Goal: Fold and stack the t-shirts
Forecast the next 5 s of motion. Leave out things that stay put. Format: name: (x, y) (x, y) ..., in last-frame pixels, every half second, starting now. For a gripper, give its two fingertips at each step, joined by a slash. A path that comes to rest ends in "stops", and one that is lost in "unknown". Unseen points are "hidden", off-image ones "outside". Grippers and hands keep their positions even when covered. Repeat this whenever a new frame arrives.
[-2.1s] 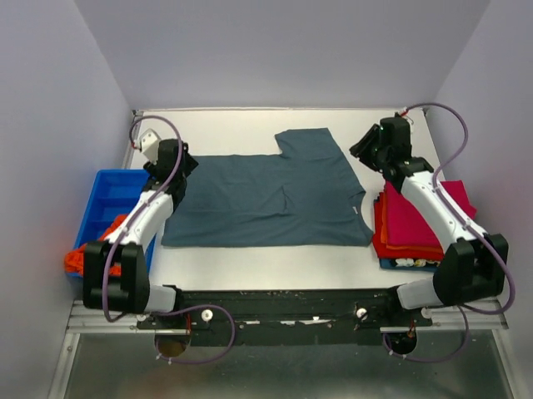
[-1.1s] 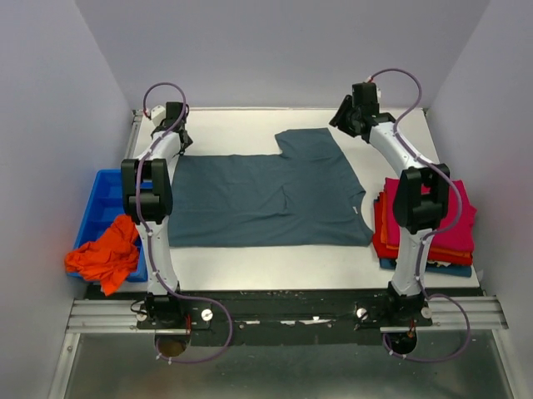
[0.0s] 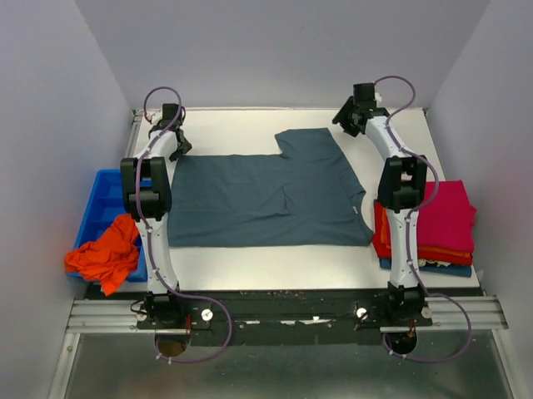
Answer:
robot's left gripper: (178, 159)/(185, 154) (184, 157)/(184, 157) (187, 159)/(187, 159) (190, 159)/(190, 159) (189, 158)/(189, 158) (189, 159)/(189, 159) (182, 162)/(182, 162) (176, 157)/(176, 157) (175, 153)/(175, 153) (173, 159)/(173, 159) (170, 165)/(170, 165)
robot's right gripper: (333, 124)/(343, 131) (330, 131)/(338, 138) (327, 129)/(334, 136) (327, 134)/(333, 139) (326, 138)/(329, 140) (331, 140)/(331, 140) (337, 133)/(337, 133) (341, 140)/(341, 140) (351, 135)/(351, 135) (351, 144)/(351, 144) (357, 156)/(357, 156)

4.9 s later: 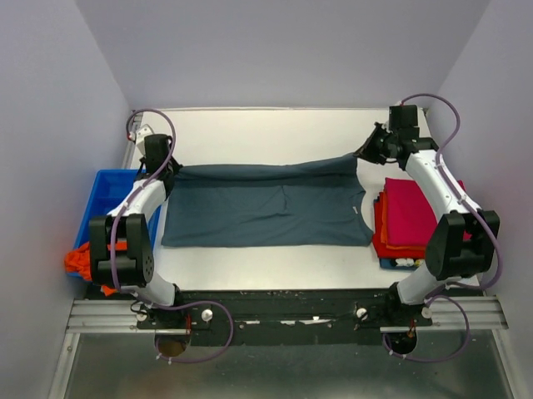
robot's left gripper: (170, 164)/(170, 164) (167, 170)/(167, 170) (171, 188)/(171, 188) (164, 208)/(176, 196) (184, 181)/(192, 175) (182, 196)/(184, 194) (174, 183)/(181, 178) (182, 202)/(185, 199) (176, 210)/(178, 208) (181, 186)/(187, 181) (249, 176)/(262, 172)
robot's right gripper: (356, 154)/(356, 154) (358, 165)/(358, 165) (358, 189)/(358, 189) (351, 208)/(361, 215) (319, 182)/(326, 185) (305, 191)/(310, 192) (305, 191)/(310, 192) (278, 190)/(283, 190) (279, 204)/(282, 204) (289, 193)/(298, 194) (333, 182)/(345, 186)

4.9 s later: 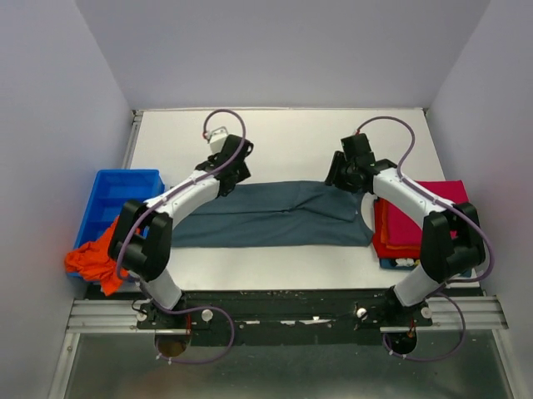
robot's left gripper: (230, 176)/(242, 171) (288, 176)/(303, 174) (301, 180)/(315, 180) (304, 182)/(316, 183) (298, 185)/(310, 185) (310, 189)/(310, 189) (304, 201)/(304, 201) (309, 217)/(309, 217) (298, 218)/(309, 224) (311, 181)/(322, 185) (314, 195)/(321, 196)
robot's right gripper: (326, 183)/(339, 187) (340, 189)/(352, 193) (345, 210)/(350, 212) (341, 198)/(352, 202) (344, 193)/(355, 197) (347, 192)/(357, 196) (339, 185)/(351, 190) (335, 185)/(347, 190) (329, 202)/(340, 207) (332, 211)/(343, 216) (328, 205)/(336, 209)

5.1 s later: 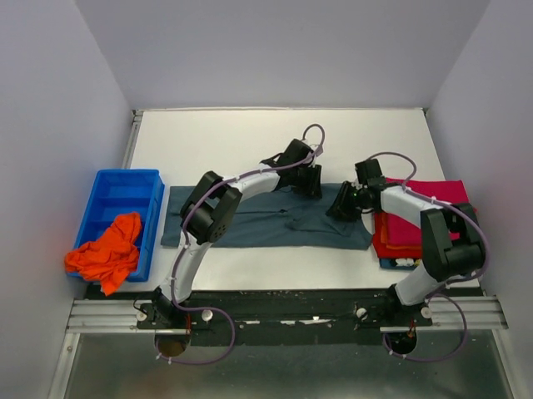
robot's left gripper: (313, 195)/(321, 196) (314, 194)/(322, 195) (314, 194)/(322, 195) (315, 193)/(323, 194) (331, 189)/(339, 190) (331, 192)/(339, 193) (333, 190)/(341, 191) (331, 190)/(341, 192) (308, 164)/(320, 165) (241, 200)/(253, 199) (217, 207)/(228, 202)
robot's right gripper: (327, 214)/(334, 218) (333, 222)/(341, 226) (316, 240)/(323, 243) (334, 232)/(343, 236) (336, 254)/(343, 258) (331, 251)/(337, 254) (344, 255)/(344, 255) (345, 240)/(355, 245) (355, 211)/(355, 211) (352, 192)/(352, 192) (350, 181)/(350, 181)

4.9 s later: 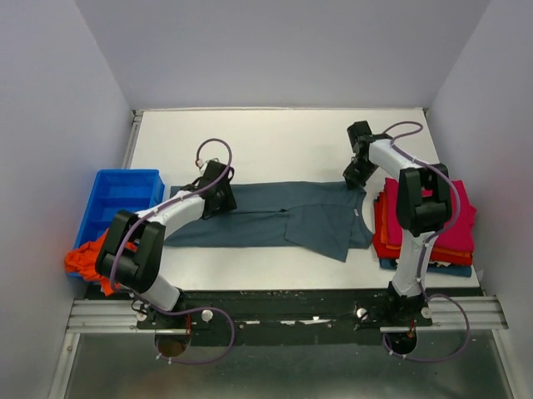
blue-grey t-shirt: (269, 216) (269, 216) (269, 216) (269, 216) (273, 207) (272, 199) (272, 199) (272, 199) (271, 201) (270, 204) (275, 206)
robot's left gripper: (221, 209)/(233, 206) (214, 203)/(225, 198) (233, 189)/(245, 185) (231, 189)/(243, 187) (228, 192)/(239, 189) (211, 183)/(222, 179) (199, 180)/(210, 176) (195, 187)/(205, 183) (198, 190)/(206, 186) (211, 212)/(219, 208) (244, 219)/(252, 215)
robot's right gripper: (351, 188)/(351, 188) (351, 174)/(351, 174) (357, 180)/(368, 187) (359, 181)/(359, 181) (354, 161)/(354, 161) (333, 135)/(339, 141) (348, 142)/(348, 142) (335, 156)/(335, 156) (332, 153)/(332, 153) (319, 151)/(319, 151) (297, 151)/(297, 151)

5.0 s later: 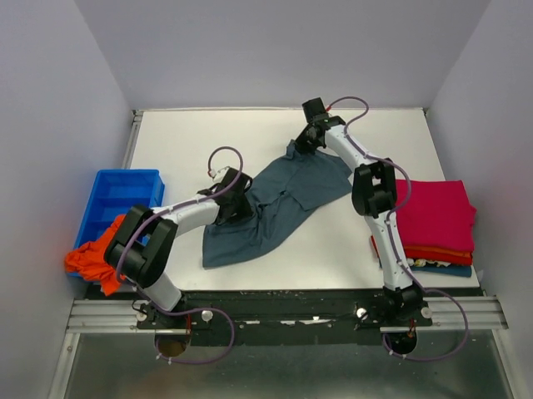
blue-grey t-shirt: (275, 206) (297, 219) (296, 222) (296, 224) (296, 224) (295, 224) (288, 221) (277, 211) (272, 202) (277, 197) (281, 192)
robot's left gripper: (243, 219)/(252, 215) (273, 245)/(282, 240) (237, 223)/(251, 214) (251, 169)/(266, 163) (273, 167)/(283, 164) (279, 169)/(283, 168) (270, 159)/(270, 159) (248, 146)/(248, 146) (247, 144)/(247, 144) (247, 144)/(247, 144) (249, 142)/(251, 139)
robot's right gripper: (297, 151)/(297, 151) (291, 139)/(291, 139) (291, 140)/(293, 142) (326, 161)/(333, 167) (341, 185)/(348, 190) (338, 182)/(345, 188) (337, 172)/(348, 179) (311, 163)/(322, 170) (303, 161)/(309, 166) (304, 160)/(304, 160) (308, 146)/(315, 151)

